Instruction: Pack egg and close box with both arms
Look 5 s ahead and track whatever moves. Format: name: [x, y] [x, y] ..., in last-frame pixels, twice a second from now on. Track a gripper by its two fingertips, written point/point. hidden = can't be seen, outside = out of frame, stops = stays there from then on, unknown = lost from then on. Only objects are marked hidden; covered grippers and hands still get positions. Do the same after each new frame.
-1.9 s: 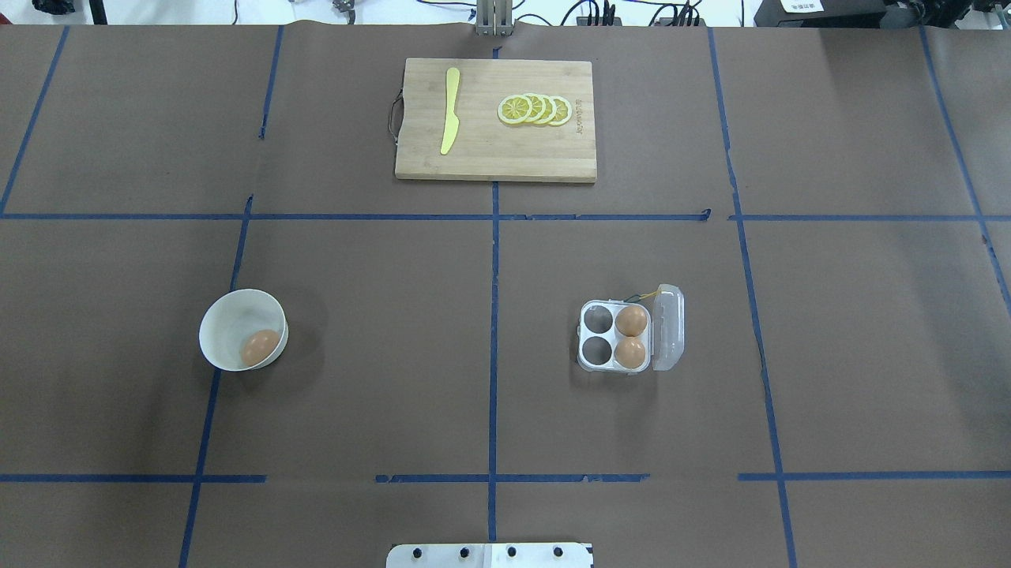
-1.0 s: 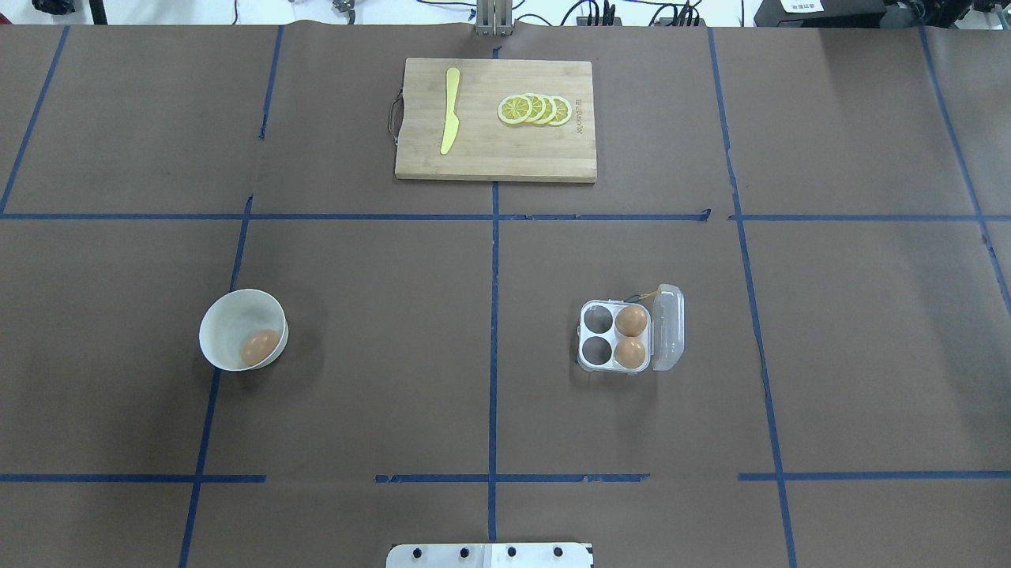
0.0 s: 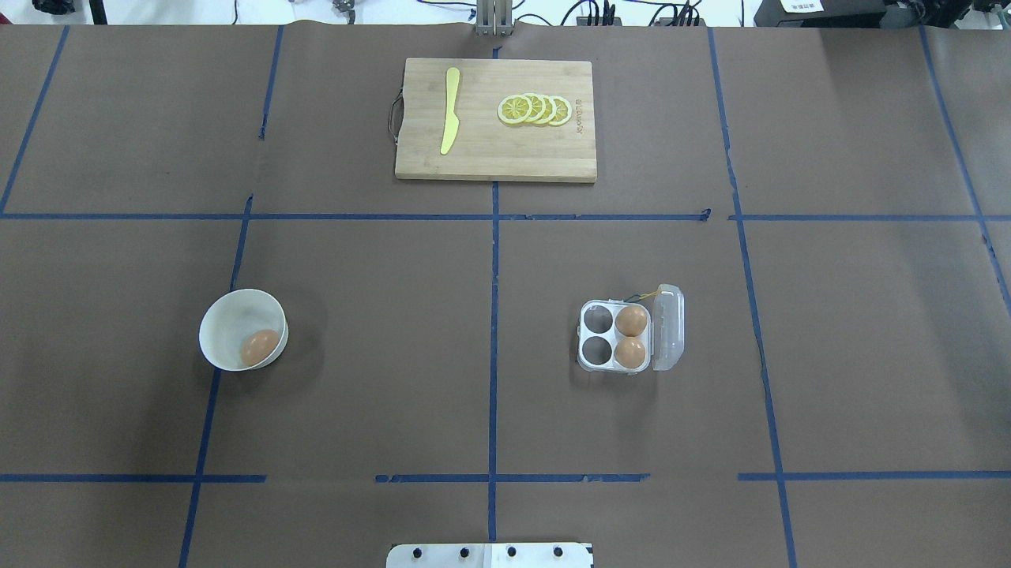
robot's left gripper: outside outside outside [30, 234]/[63, 265] [176, 287]/[195, 323] [207, 304]/[225, 340] [227, 317]/[244, 349] [239, 319]/[253, 348] [242, 325]/[256, 352] [249, 326]/[263, 352] [253, 327]/[267, 354]

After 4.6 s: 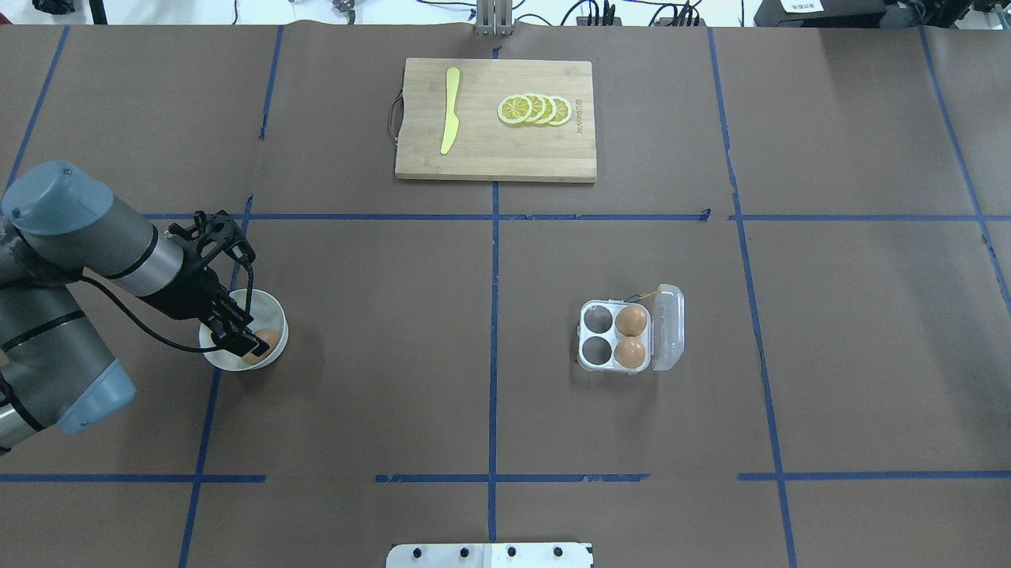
brown egg: [261, 344] [261, 341] [261, 338] [261, 335] [264, 310] [304, 292] [488, 328] [594, 356] [603, 355] hidden [599, 350]
robot's left gripper: [251, 325]/[265, 352] [254, 330]/[268, 356] [253, 335]/[266, 359] [253, 335]/[263, 355] [242, 312]/[254, 331] [295, 295]/[311, 312] [473, 330]/[497, 343] [591, 354]/[620, 367] [601, 351]/[630, 363] [602, 343]/[630, 355] [600, 339]/[631, 351]

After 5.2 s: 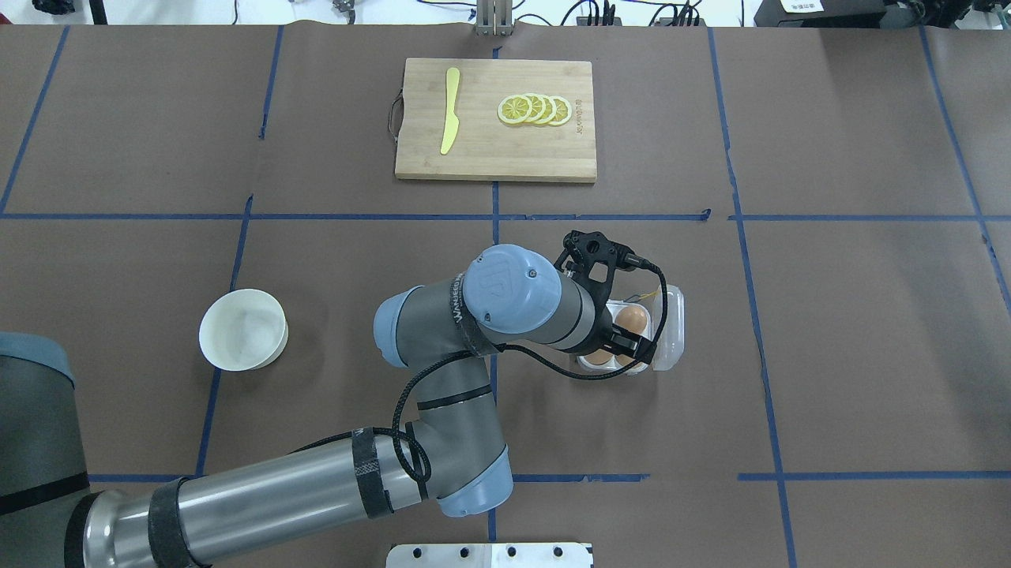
robot's left gripper: [589, 331]/[637, 351] [568, 285]/[622, 306] [458, 233]/[505, 256] [366, 176]/[410, 203] [338, 151]/[382, 179] [323, 136]/[368, 163] [262, 130]/[305, 161] [124, 94]/[168, 131] outside outside outside
robot's right gripper: outside outside [968, 224]/outside [826, 248]/[883, 259] [668, 287]/[724, 303] [557, 282]/[617, 303] [656, 200]/[717, 232] [893, 160]/[955, 178] outside outside outside

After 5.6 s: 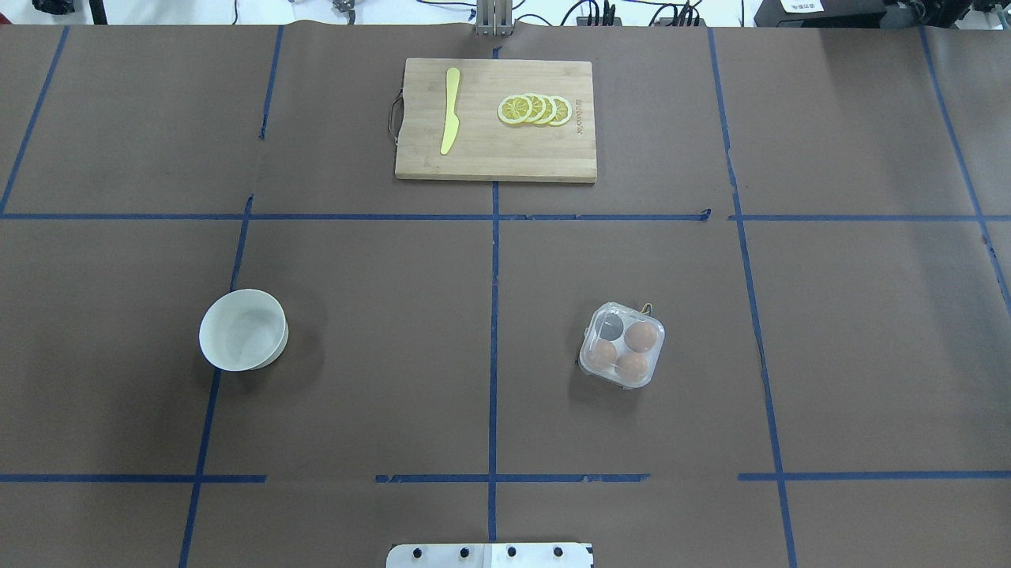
robot's right gripper: outside outside outside [1009, 155]/outside outside outside outside outside outside outside outside

